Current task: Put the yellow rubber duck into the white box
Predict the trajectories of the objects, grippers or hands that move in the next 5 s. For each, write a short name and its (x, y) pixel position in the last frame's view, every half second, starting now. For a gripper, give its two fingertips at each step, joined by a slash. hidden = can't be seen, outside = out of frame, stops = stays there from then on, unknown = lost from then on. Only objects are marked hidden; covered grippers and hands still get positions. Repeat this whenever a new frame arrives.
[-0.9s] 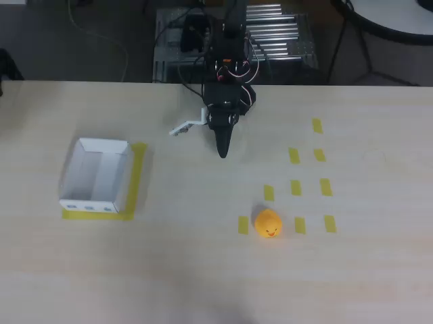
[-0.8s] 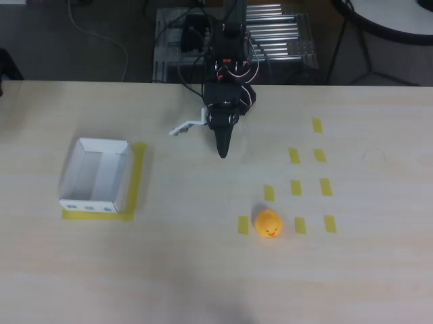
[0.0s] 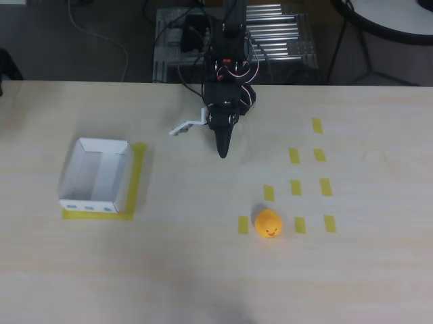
yellow rubber duck: (268, 223) (268, 223) (268, 223) (268, 223) (268, 223) (268, 223) (268, 223) (268, 223) (268, 223) (268, 223) (257, 219)
gripper: (223, 159)/(223, 159) (223, 159)/(223, 159) (223, 159)/(223, 159) (223, 159)/(223, 159) (223, 159)/(223, 159) (223, 159)/(223, 159) (223, 160)/(223, 160) (227, 165)/(236, 183) (254, 184)/(286, 218) (256, 206)/(286, 240) (258, 218)/(265, 227)

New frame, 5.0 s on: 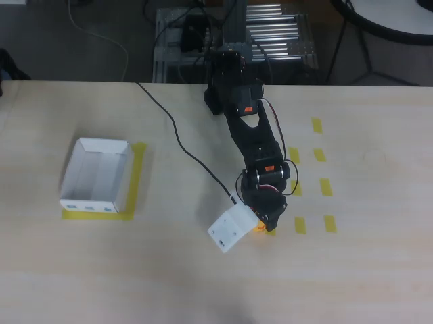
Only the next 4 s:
yellow rubber duck: (257, 219) (161, 130) (102, 139) (89, 164) (91, 174) stops
gripper: (258, 218)/(265, 227) (175, 144)/(174, 147) (76, 132)/(69, 134) (95, 169)/(91, 174) (94, 169)/(78, 193) (98, 120)/(93, 121) (219, 120)/(219, 120) (224, 163)/(224, 163) (219, 162)/(219, 162)

